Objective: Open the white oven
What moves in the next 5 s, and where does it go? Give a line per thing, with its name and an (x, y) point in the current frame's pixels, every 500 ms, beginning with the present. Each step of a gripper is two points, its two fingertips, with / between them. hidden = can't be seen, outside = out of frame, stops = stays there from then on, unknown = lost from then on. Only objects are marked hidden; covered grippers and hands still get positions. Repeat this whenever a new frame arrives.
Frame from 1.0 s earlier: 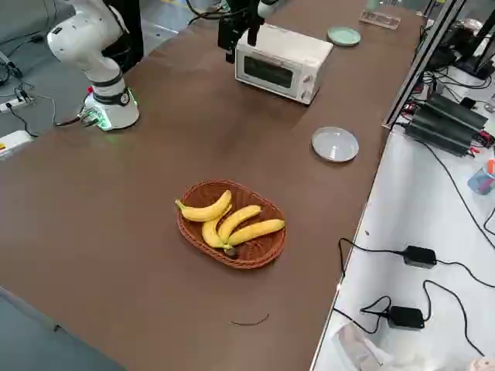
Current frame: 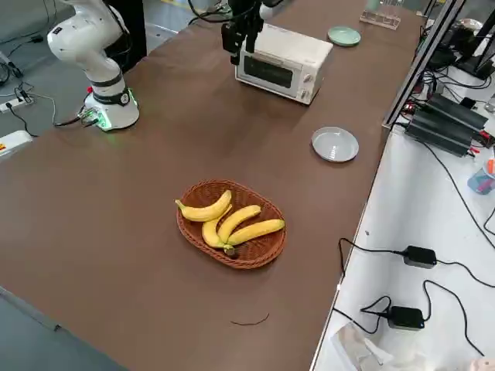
white toaster oven door: (268, 73) (268, 73) (268, 73) (268, 73) (268, 73) (268, 73) (268, 73) (268, 73) (267, 73) (266, 74) (258, 100)
left gripper: (235, 65)/(250, 53) (247, 64)/(258, 53) (259, 64)/(267, 53) (264, 64)/(270, 54) (265, 65)/(270, 56) (265, 67)/(271, 57) (266, 66)/(270, 58) (266, 64)/(269, 59) (265, 65)/(268, 62) (265, 68)/(267, 64) (252, 110)/(254, 106)
right gripper: outside outside (295, 15)/(297, 15) (292, 19)/(295, 19) (288, 25)/(291, 25) (285, 31)/(287, 32) stops

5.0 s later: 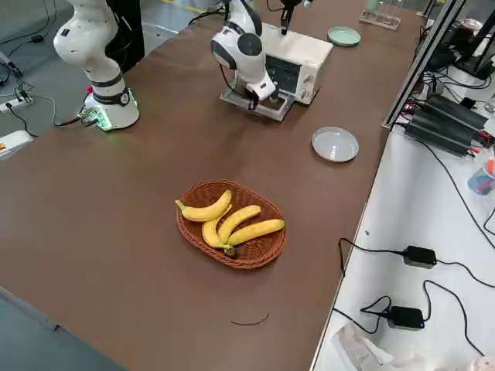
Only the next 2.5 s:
left gripper: (252, 110)/(254, 106) (244, 136)/(251, 124) (247, 120)/(257, 103) (246, 104)/(259, 84) (239, 88)/(256, 68) (233, 72)/(252, 53)

